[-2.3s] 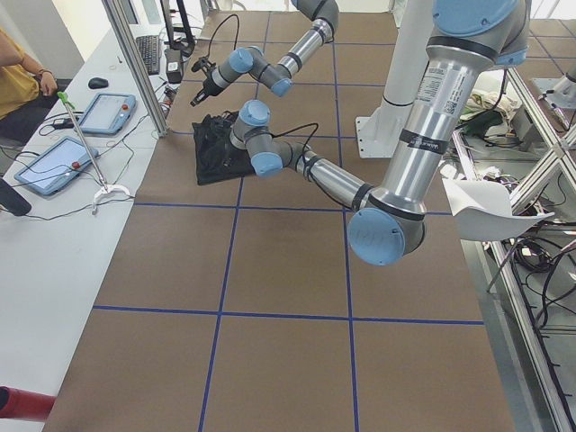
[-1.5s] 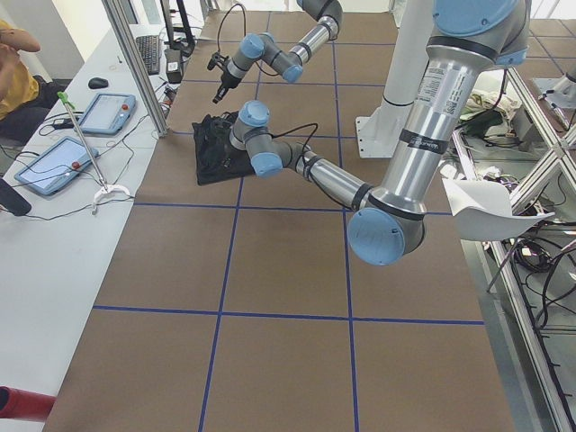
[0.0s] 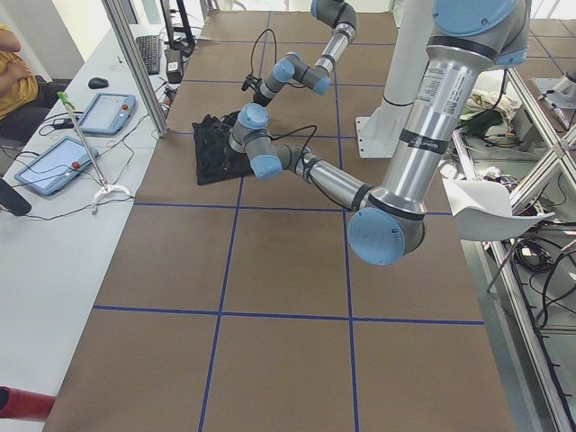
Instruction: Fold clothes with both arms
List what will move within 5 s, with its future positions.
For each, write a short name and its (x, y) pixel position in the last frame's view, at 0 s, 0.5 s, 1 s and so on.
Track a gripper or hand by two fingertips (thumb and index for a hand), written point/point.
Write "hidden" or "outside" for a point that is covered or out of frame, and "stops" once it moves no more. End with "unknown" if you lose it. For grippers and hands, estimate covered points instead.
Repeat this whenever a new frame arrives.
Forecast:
black garment: (223, 149) (234, 143) (245, 138) (258, 131) (267, 127) (268, 127) (269, 127) (269, 127) (268, 126) (263, 126) (256, 127)
person's hand with wristwatch: (22, 63)/(14, 61) (20, 63)/(13, 61) (19, 62)/(12, 60) (18, 62)/(11, 59) outside outside (33, 81)/(33, 88) (45, 86)/(51, 93) (52, 86)/(59, 92) stops
robot's right gripper: (244, 121)/(248, 112) (248, 115)/(248, 114) (270, 116)/(271, 115) (290, 107)/(290, 106) (290, 104)/(290, 103) (279, 102)/(277, 91) (276, 110)/(269, 96) (275, 111)/(272, 106) (262, 101)/(262, 101) (238, 109)/(238, 109) (231, 109)/(230, 106)

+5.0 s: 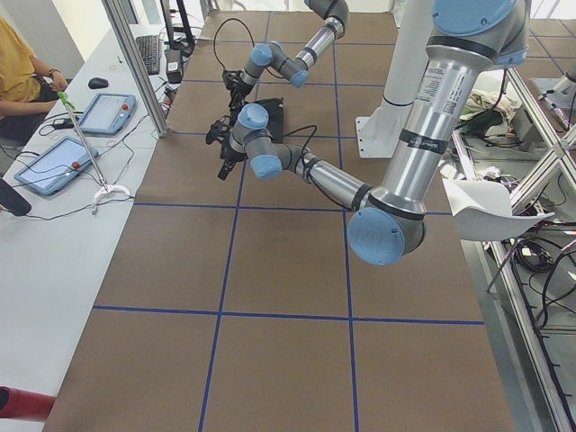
robot's left gripper: (222, 178)/(233, 160) (219, 179)/(231, 162) (199, 195)/(215, 179) (174, 271)/(197, 250) (192, 341)/(215, 310) (223, 351)/(238, 317) (228, 352)/(241, 317) (233, 341)/(246, 307) (239, 318)/(251, 285) stops
robot's right gripper: (231, 110)/(230, 107) (231, 85)/(229, 74) (252, 50)/(250, 40) (275, 24)/(271, 14) (299, 5)/outside (310, 8)/outside (308, 9)/(305, 0) stops

